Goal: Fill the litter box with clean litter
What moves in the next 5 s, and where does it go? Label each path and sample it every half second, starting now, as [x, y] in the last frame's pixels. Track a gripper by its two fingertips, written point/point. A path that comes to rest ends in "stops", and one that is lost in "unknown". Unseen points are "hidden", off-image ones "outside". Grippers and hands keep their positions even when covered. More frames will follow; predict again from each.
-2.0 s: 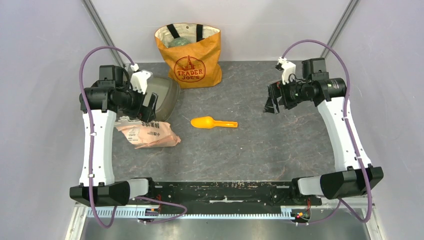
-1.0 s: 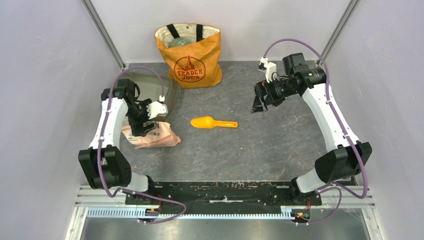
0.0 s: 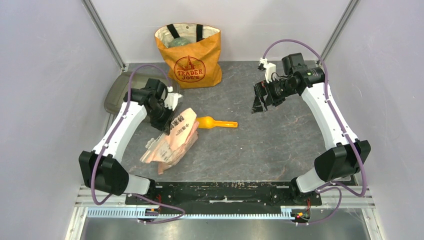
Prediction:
grey translucent litter box: [142, 97] [142, 97] [142, 97] [142, 97] [142, 97] [142, 97] [142, 97] [142, 98] [145, 106] [149, 113] [152, 117]
pink litter bag: [172, 141] [193, 122] [224, 116] [240, 114] [256, 112] [262, 111] stops
orange plastic scoop: [213, 123] [217, 122] [229, 121] [247, 120] [264, 120] [272, 119] stops
long beige bag clip: [153, 147] [184, 135] [225, 125] [247, 122] [269, 119] [279, 117] stops
robot's left gripper: [168, 133]/[168, 133] [191, 118]/[191, 118] [238, 111]/[238, 111] [263, 101]/[263, 101] [231, 80]/[244, 79] [135, 79]/[143, 80] [136, 97]/[138, 98] [143, 116]/[143, 117] [153, 129]/[153, 129] [165, 138]/[165, 138] [157, 120]/[165, 121]
robot's right gripper: [252, 111]/[264, 105] [261, 108]/[273, 103] [282, 107]/[296, 106] [284, 108]/[297, 110] [281, 105]/[293, 108] stops

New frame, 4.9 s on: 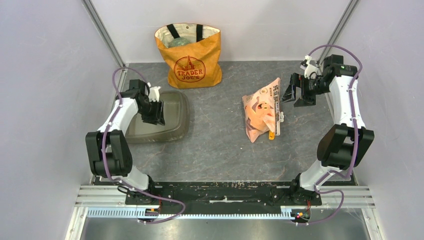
grey translucent litter box: [152, 117] [152, 117] [152, 117] [152, 117] [158, 126] [164, 134] [163, 135] [165, 133] [171, 129] [181, 121] [186, 118]
robot's left gripper: [158, 123]/[164, 123] [124, 90]/[139, 92] [120, 82]/[132, 83] [125, 89]/[134, 89] [130, 102]/[137, 102] [131, 114]/[141, 113] [122, 117]/[133, 114] [123, 118]/[134, 114] [122, 119]/[133, 115] [123, 110]/[132, 107] [143, 115]/[147, 114]
robot's right gripper: [281, 102]/[294, 105] [271, 101]/[284, 102] [248, 105]/[259, 101] [202, 114]/[210, 106] [182, 123]/[189, 114] [193, 139]/[198, 129] [179, 155]/[181, 141] [180, 149]/[180, 143] [196, 142]/[195, 135] [209, 130]/[210, 115] [214, 124]/[215, 108]

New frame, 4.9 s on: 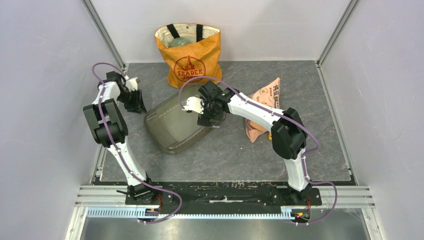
grey translucent litter box: [185, 118] [192, 119] [197, 120] [199, 119] [199, 119] [198, 121] [197, 125] stops
robot's left gripper: [142, 112]/[146, 112] [149, 130]/[153, 130] [160, 147]/[164, 147] [136, 110]/[146, 111] [169, 98]/[178, 99] [176, 112]/[179, 112] [173, 121]/[178, 121] [161, 124]/[173, 123] [165, 127]/[175, 122] [170, 128]/[178, 122] [172, 129]/[179, 122]
robot's right gripper: [213, 125]/[215, 108] [220, 124]/[222, 107] [230, 112]/[240, 99] [225, 107]/[237, 101] [222, 110]/[235, 107] [222, 115]/[232, 113] [219, 113]/[227, 111] [217, 115]/[230, 111] [212, 116]/[225, 113] stops

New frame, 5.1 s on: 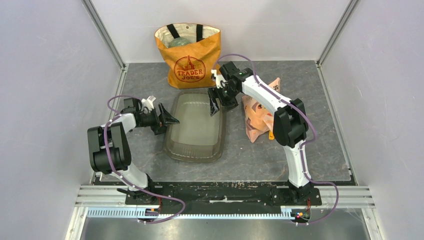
long beige bag clip: hidden hidden hidden [279, 117] [279, 117] [279, 117] [281, 117] [292, 112] [304, 107] [302, 115] [304, 120]
robot's left gripper: [172, 129]/[179, 122] [172, 130]/[179, 123] [165, 124]/[173, 118] [145, 108]/[157, 103] [157, 94]/[171, 94] [157, 99]/[171, 99] stops
robot's right gripper: [211, 115]/[223, 112] [210, 117]/[223, 114] [208, 115]/[221, 109] [242, 88]/[256, 84] [286, 112]/[299, 115] [275, 114]/[287, 117] [279, 115]/[284, 116] [281, 115]/[281, 115] [309, 99]/[309, 99] [305, 112]/[305, 112] [300, 118]/[309, 119]

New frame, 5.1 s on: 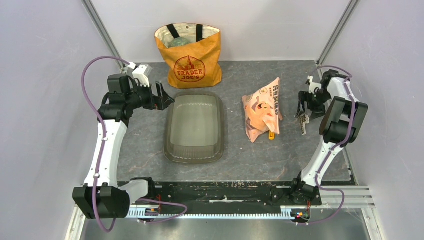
robot's left gripper: [159, 98]/[174, 100] [158, 92]/[173, 97] [159, 93]/[174, 98] [159, 95]/[174, 99] [191, 83]/[204, 90] [248, 101]/[258, 113] [262, 101]/[275, 109] [273, 92]/[284, 97] [278, 98]/[278, 98] [272, 93]/[272, 93] [269, 96]/[269, 96]
robot's right gripper: [297, 117]/[310, 119] [291, 103]/[298, 105] [280, 111]/[286, 115] [279, 115]/[279, 115] [277, 98]/[277, 98] [268, 90]/[268, 90] [270, 87]/[270, 87] [270, 88]/[270, 88] [283, 78]/[286, 83] [311, 62]/[319, 61] [288, 92]/[297, 81]

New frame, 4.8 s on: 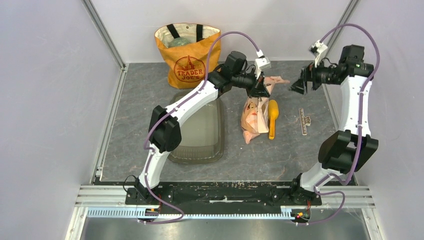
pink litter bag: [257, 111] [257, 111] [258, 109] [264, 106] [268, 105] stops
orange plastic scoop: [272, 119] [272, 119] [272, 119] [275, 119] [279, 123] [280, 124] [280, 124] [281, 125] [281, 126] [282, 128] [283, 130]
robot's left gripper: [270, 96]/[270, 96] [270, 97]/[270, 97] [268, 92]/[268, 92] [264, 82]/[267, 88] [240, 81]/[249, 91] [249, 92]/[261, 102] [244, 93]/[255, 100] [234, 102]/[246, 108] [238, 106]/[246, 109] [257, 104]/[257, 104] [259, 105]/[259, 105]
robot's right gripper: [289, 87]/[299, 79] [271, 91]/[279, 77] [276, 82]/[276, 82] [283, 83]/[283, 83] [288, 84]/[288, 84] [287, 84]/[287, 84] [287, 86]/[287, 86] [286, 88]/[286, 88] [285, 89]/[285, 89] [285, 91]/[285, 91] [277, 94]/[278, 93]

